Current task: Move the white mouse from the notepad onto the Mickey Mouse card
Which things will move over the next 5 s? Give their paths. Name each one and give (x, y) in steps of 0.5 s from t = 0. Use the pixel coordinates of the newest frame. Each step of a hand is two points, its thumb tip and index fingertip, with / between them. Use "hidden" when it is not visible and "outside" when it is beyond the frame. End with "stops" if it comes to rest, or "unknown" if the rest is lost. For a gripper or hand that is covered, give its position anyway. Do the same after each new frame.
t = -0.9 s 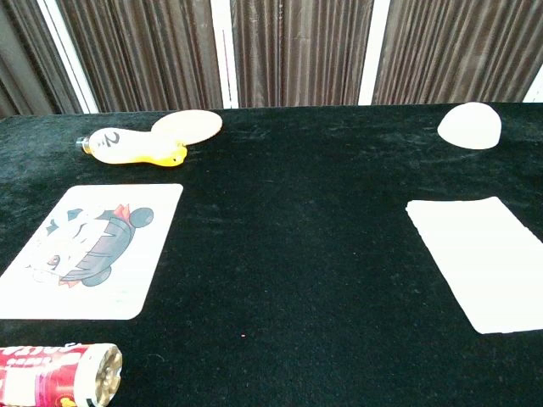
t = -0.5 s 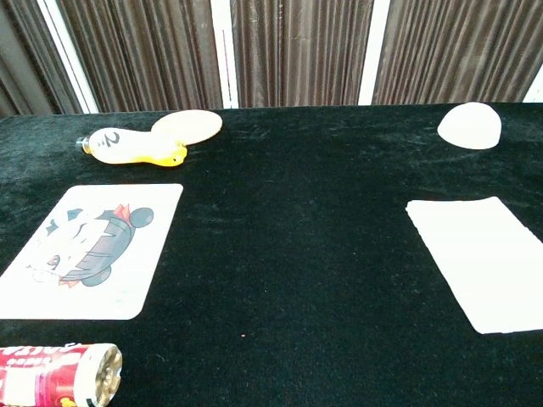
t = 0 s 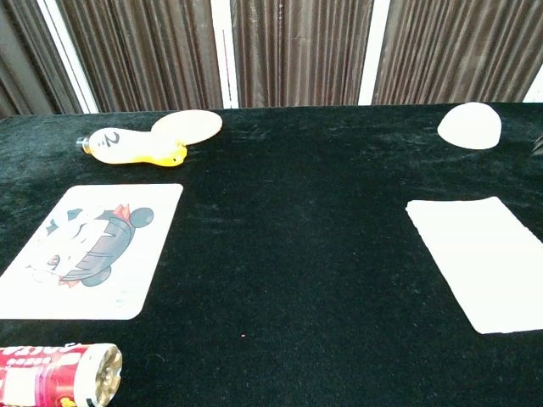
white computer mouse: (480, 232) (480, 232) (480, 232) (462, 227) (373, 203) (266, 244) (254, 257) (251, 261) stops
left robot hand: outside outside outside outside outside outside outside outside outside (139, 246)/(236, 177) (201, 273)/(285, 240)
right robot hand: (541, 203)/(533, 154) (519, 246)/(428, 214) (500, 251)/(426, 227) (481, 246)/(435, 228) (393, 226)/(346, 217) (291, 259)/(240, 269) (281, 269)/(229, 282) (388, 207)/(313, 165) (445, 175)/(358, 103) outside outside

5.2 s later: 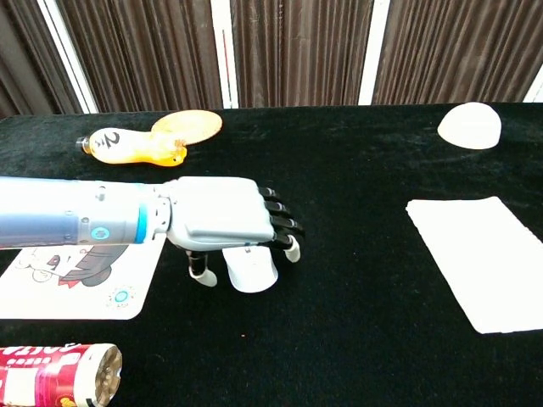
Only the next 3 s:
white computer mouse: (249, 263) (244, 266) (187, 235) (91, 235) (39, 256) (67, 253) (79, 250)
left robot hand: (213, 283)/(294, 259) (223, 287)/(268, 272) (166, 254)/(212, 240) (66, 249)/(110, 245) (13, 269)/(52, 272) (36, 263)/(107, 273) (46, 225)/(140, 216)

